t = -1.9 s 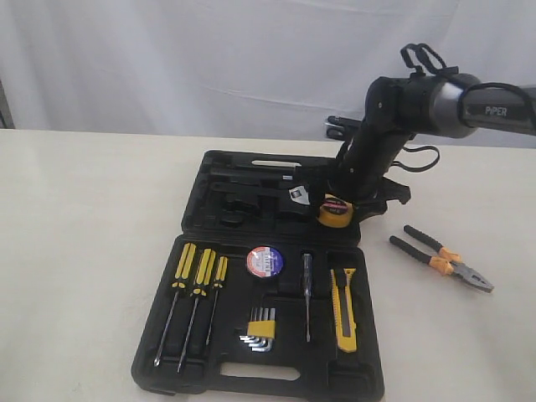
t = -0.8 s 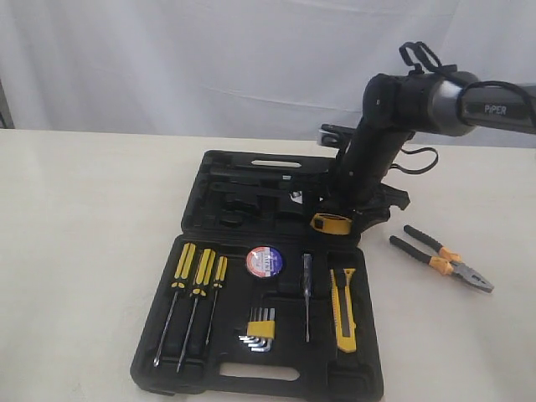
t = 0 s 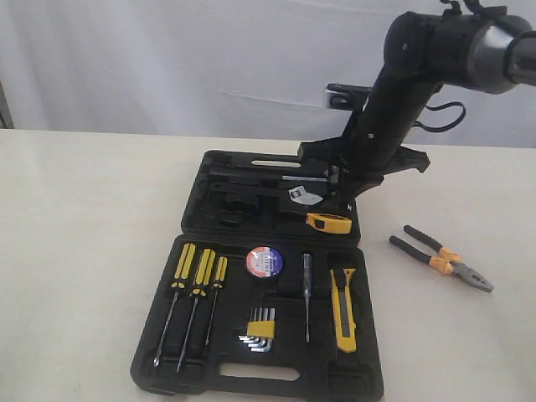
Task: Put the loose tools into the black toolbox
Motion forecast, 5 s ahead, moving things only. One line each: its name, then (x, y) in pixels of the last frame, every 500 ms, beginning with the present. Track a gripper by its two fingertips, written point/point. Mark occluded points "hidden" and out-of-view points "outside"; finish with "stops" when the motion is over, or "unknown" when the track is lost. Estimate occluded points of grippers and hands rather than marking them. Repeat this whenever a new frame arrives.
robot's right gripper: (342, 199)/(342, 199) (338, 223)/(338, 223) (334, 224)/(334, 224) (333, 235)/(333, 235) (313, 250)/(313, 250) (318, 216)/(321, 216) (309, 196)/(345, 197) (304, 209)/(338, 207) (303, 218)/(339, 213) (306, 225)/(343, 219) (306, 225)/(341, 216)

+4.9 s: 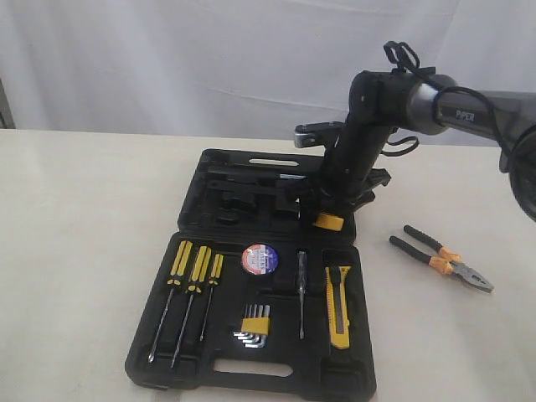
yellow tape measure: (323, 219) (328, 213) (331, 210) (328, 218) stops
robot's right gripper: (307, 225)/(342, 217) (309, 215)/(346, 207) (309, 213)/(348, 201) (311, 211)/(347, 200) (326, 192)/(327, 192) (322, 217)/(322, 217) (317, 159)/(317, 159) (489, 170)/(489, 170) (496, 212)/(496, 212) (498, 221)/(498, 221) (490, 193)/(491, 193)

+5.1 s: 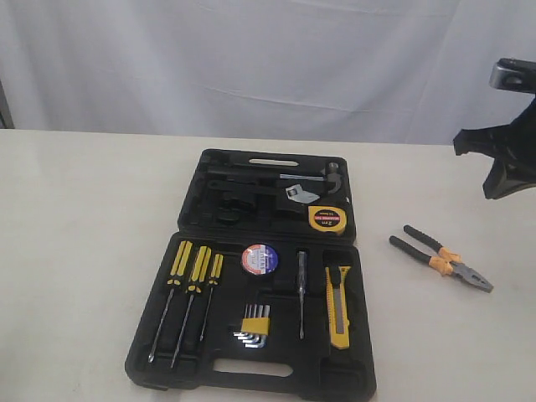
orange and black pliers: (441, 259) (441, 259) (441, 259) (441, 259) (441, 259) (441, 259) (435, 234) (425, 193) (316, 167) (262, 185) (238, 204)
robot's right gripper: (490, 189)/(490, 189) (489, 226)/(489, 226) (474, 259)/(477, 256) (463, 270)/(488, 244) (456, 284)/(479, 259) (458, 285)/(469, 273) (460, 280)/(470, 268) (459, 222)/(467, 208) (332, 176)/(335, 158) (283, 202)/(283, 183) (262, 217)/(261, 198)

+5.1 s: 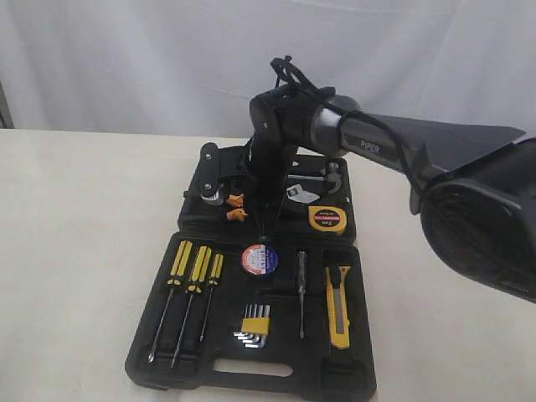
orange and black pliers: (234, 207) (236, 209) (238, 213) (242, 216) (245, 217) (245, 217) (245, 217) (245, 217) hidden hidden (245, 217)
robot's right gripper: (256, 219)/(256, 200) (258, 222)/(260, 203) (262, 226)/(266, 195) (234, 190)/(234, 190) (244, 210)/(244, 210) (266, 156)/(266, 156) (290, 116)/(290, 116) (328, 209)/(328, 209) (281, 283)/(281, 283) (278, 323)/(279, 322) (270, 350)/(270, 349)

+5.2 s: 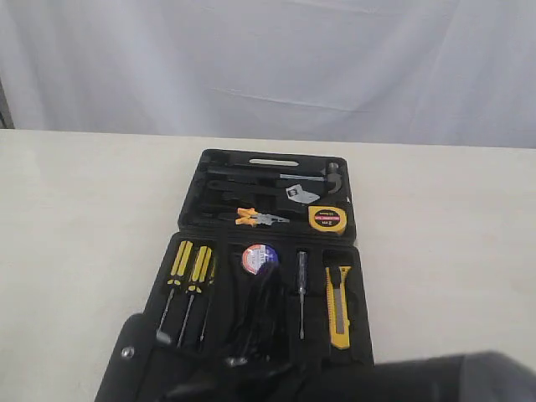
yellow tape measure: (327, 219) (327, 219) (327, 219) (327, 219) (327, 219) (327, 219) (328, 223) (330, 242) (332, 260) hidden hidden
orange and black pliers: (245, 217) (245, 217) (245, 217) (245, 217) (245, 217) (245, 217) (245, 220) (243, 239) (242, 256) hidden hidden
black toolbox: (260, 275) (260, 275) (260, 275) (260, 275) (260, 275) (260, 275) (259, 277) (259, 287) (261, 288) (273, 251) (286, 215)
robot's right gripper: (244, 383)/(244, 383) outside/(229, 382) outside/(227, 379) outside/(234, 369) outside/(239, 367) outside/(240, 362) (232, 400)/(238, 375) outside outside/(232, 397) (234, 269)/(238, 252) (256, 157)/(262, 147)

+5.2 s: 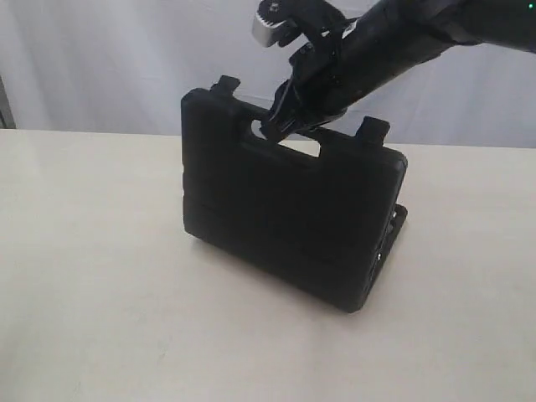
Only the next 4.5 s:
black toolbox: (291, 200) (288, 239) (286, 259) stops
robot's right gripper: (271, 131)/(277, 125) (313, 170)/(321, 164) (312, 210)/(337, 192) (309, 183)/(338, 169) (326, 123)/(362, 112) (362, 74)/(400, 70) (283, 204)/(286, 203) (285, 144)/(285, 144) (464, 152)/(464, 152) outside

